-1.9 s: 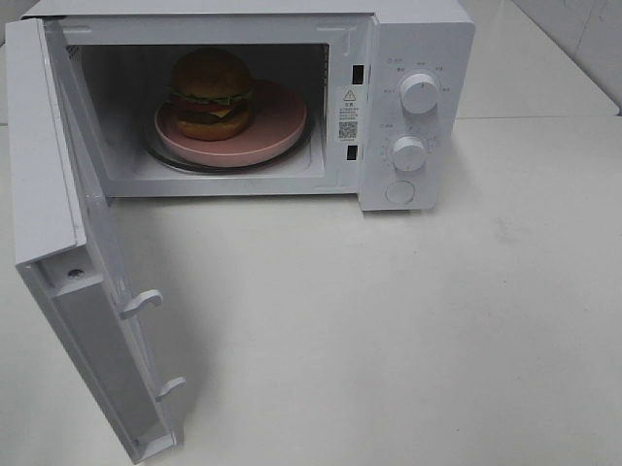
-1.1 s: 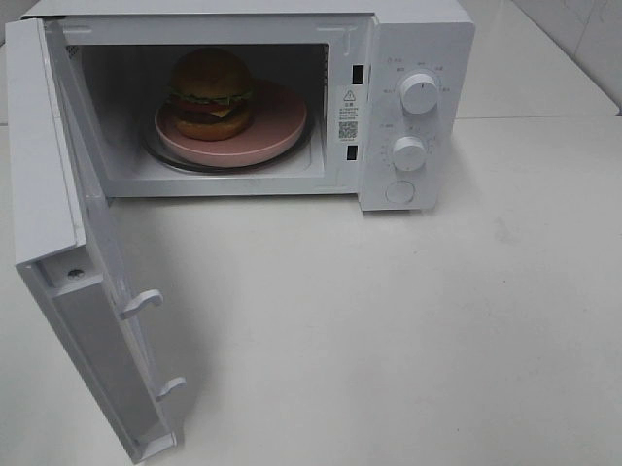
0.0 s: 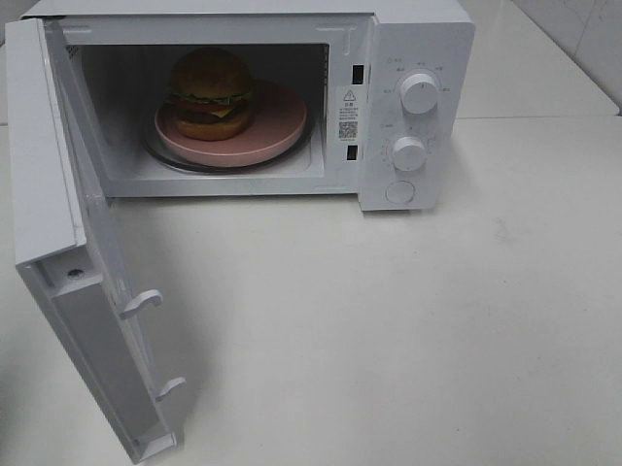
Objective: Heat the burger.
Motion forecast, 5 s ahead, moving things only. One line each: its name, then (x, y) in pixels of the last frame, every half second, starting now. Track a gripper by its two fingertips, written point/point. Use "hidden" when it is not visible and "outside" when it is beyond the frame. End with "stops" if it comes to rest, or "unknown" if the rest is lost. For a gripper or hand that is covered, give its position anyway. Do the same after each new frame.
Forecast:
white microwave door: (83, 231) (83, 231) (83, 231) (91, 228) (135, 206) (189, 168) (208, 132) (207, 120) stops
left gripper: outside outside outside outside (82, 173)/(87, 180) (144, 142)/(150, 148) (218, 101)/(224, 105) (280, 92)/(287, 95) (298, 97)/(306, 100) (314, 160)/(325, 166) (285, 241)/(299, 251)

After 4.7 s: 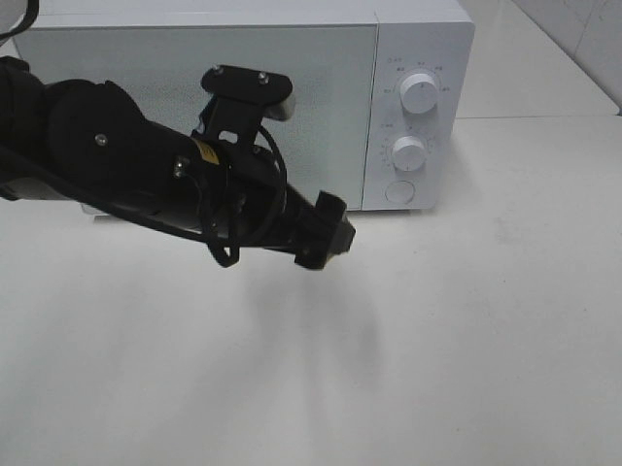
left gripper: (327, 200)/(340, 207) (257, 269)/(271, 281) (60, 168)/(79, 176) outside outside outside outside outside outside outside outside

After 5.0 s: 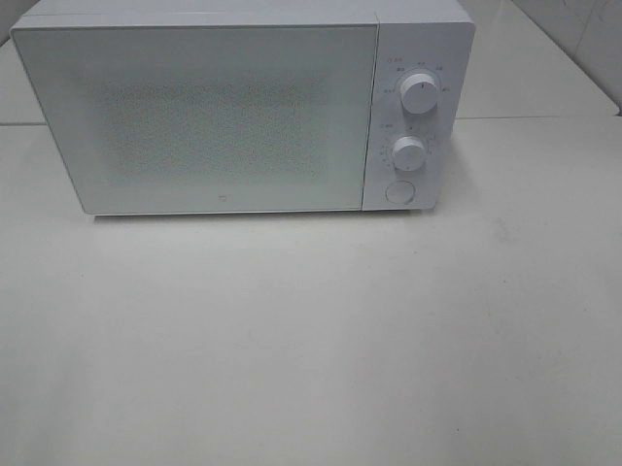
right gripper: outside outside outside (560, 115)/(566, 105) (507, 151)/(523, 142) (443, 162)/(483, 154) (379, 173)/(442, 167) (375, 160)/(437, 156) (379, 155)/(431, 153) (377, 156)/(430, 154) (382, 153)/(428, 156)

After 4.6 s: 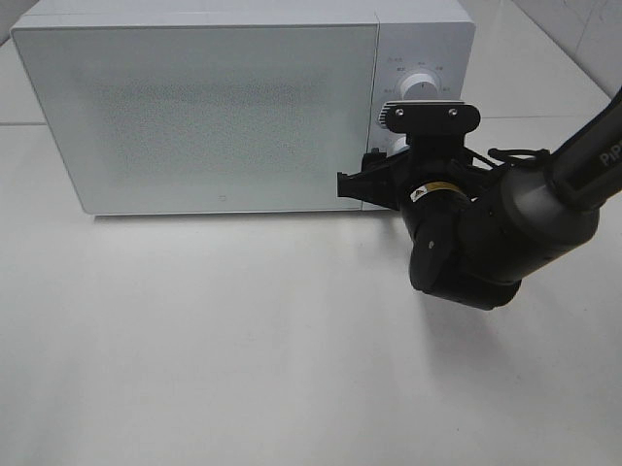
right gripper: (376, 156)/(430, 154) (383, 152)/(428, 157) (390, 147)/(426, 160) (396, 143)/(422, 163) (403, 140)/(415, 166) (409, 138)/(409, 170) (410, 137)/(407, 171) (406, 136)/(403, 177) (398, 140)/(406, 169) (388, 146)/(411, 157) (379, 151)/(417, 144)

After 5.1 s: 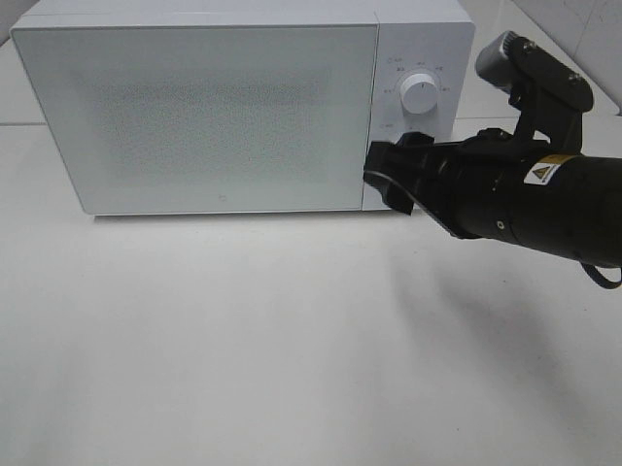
right gripper: (377, 152)/(418, 142) (455, 184)/(482, 172) outside outside outside outside outside outside outside outside outside

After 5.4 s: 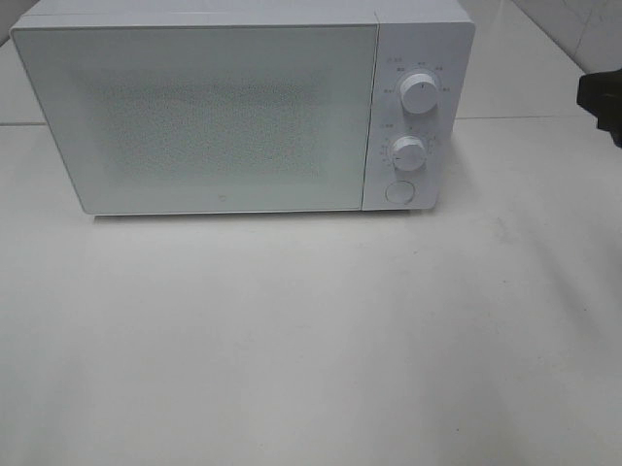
right gripper: (579, 93)/(585, 82) (543, 111)/(551, 100) (501, 153)/(509, 143) (459, 195)/(467, 187) (422, 227)/(430, 220) (447, 210)/(455, 211) (459, 211)/(461, 221) (455, 225)/(453, 238) (454, 233)/(452, 246) (435, 226)/(434, 238) (416, 218)/(415, 230)

